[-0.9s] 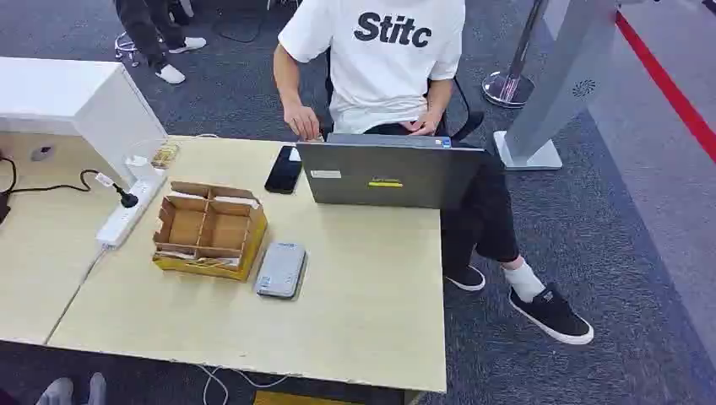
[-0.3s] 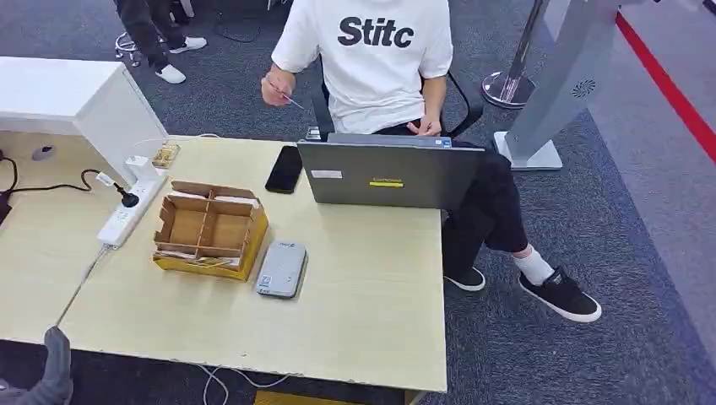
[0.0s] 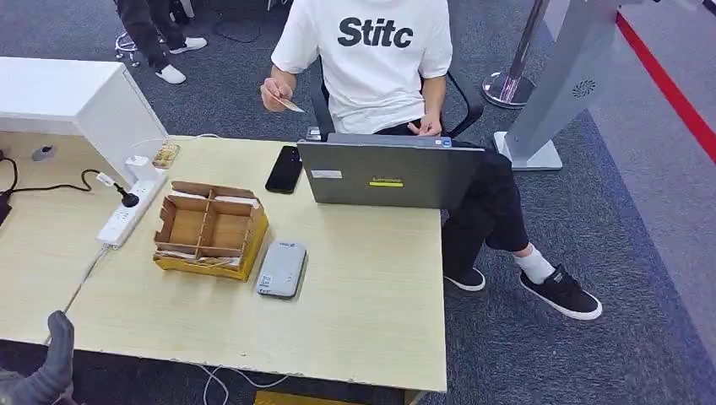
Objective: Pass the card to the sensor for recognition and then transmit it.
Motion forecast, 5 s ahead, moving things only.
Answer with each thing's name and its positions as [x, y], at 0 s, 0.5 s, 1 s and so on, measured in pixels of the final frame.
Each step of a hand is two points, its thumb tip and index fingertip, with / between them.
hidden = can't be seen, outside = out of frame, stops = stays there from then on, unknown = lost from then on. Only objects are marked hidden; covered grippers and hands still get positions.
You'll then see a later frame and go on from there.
yellow card: [288, 104] [216, 163] [204, 167] [256, 198] [308, 229] [304, 243] hidden hidden hidden [244, 156] [248, 138]
robot hand: [58, 313]/[0, 365] [208, 190]/[205, 126] [206, 172]/[202, 162] [259, 204]/[260, 193] [312, 236]/[318, 224] [311, 246]/[315, 234] [302, 256]/[308, 241] [281, 223]/[284, 209] [261, 191]/[261, 178] [245, 167]/[242, 150] [251, 179]/[240, 134]
human hand on the left: [279, 95]/[283, 106] [225, 149]/[211, 154] [216, 159]/[205, 168] [227, 163]/[218, 171] [237, 168]/[232, 175] [237, 168]/[233, 175] [237, 168]/[233, 175] [242, 163]/[237, 171] [247, 157]/[241, 168] [251, 149]/[245, 162] [252, 130]/[243, 144]

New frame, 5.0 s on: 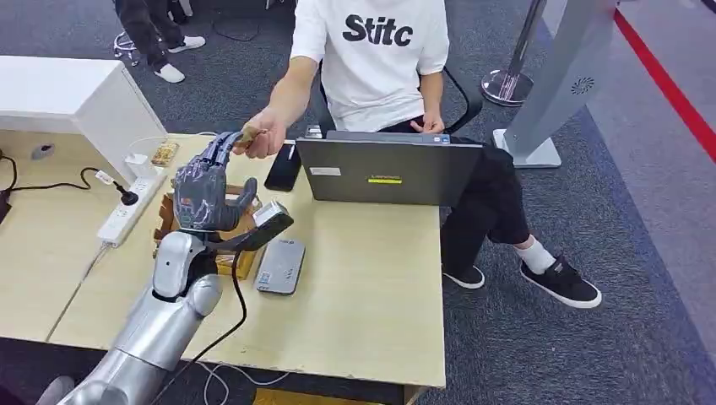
yellow card: [248, 136] hidden hidden hidden hidden hidden hidden hidden [385, 115] [384, 119] [383, 121]
yellow card: hidden hidden hidden hidden hidden [206, 262] [206, 262] [208, 263] [184, 219] [148, 173] [181, 147]
robot hand: [252, 180]/[239, 133] [258, 190]/[237, 132] [261, 213]/[248, 150] [250, 259]/[254, 200] [230, 289]/[240, 232] [211, 287]/[220, 230] [208, 280]/[216, 228] [209, 267]/[216, 251] [180, 224]/[180, 213] [146, 178]/[146, 166] [148, 185]/[135, 142]
human hand on the left: [252, 129]/[243, 143] [340, 118]/[335, 130] [387, 113]/[385, 126] [387, 114]/[386, 128] [389, 113]/[388, 128] [389, 112]/[388, 127] [389, 112]/[388, 126] [389, 113]/[388, 127] [384, 91]/[381, 107] [217, 166]/[182, 169] [193, 150]/[177, 141]
human hand on the right: [411, 122]/[421, 133] [394, 112]/[399, 124] [383, 108]/[387, 119] [382, 109]/[386, 120] [384, 109]/[388, 120] [384, 109]/[388, 120] [384, 109]/[388, 120] [384, 109]/[388, 121] [384, 111]/[382, 122] [380, 115]/[379, 123] [378, 116]/[375, 123]

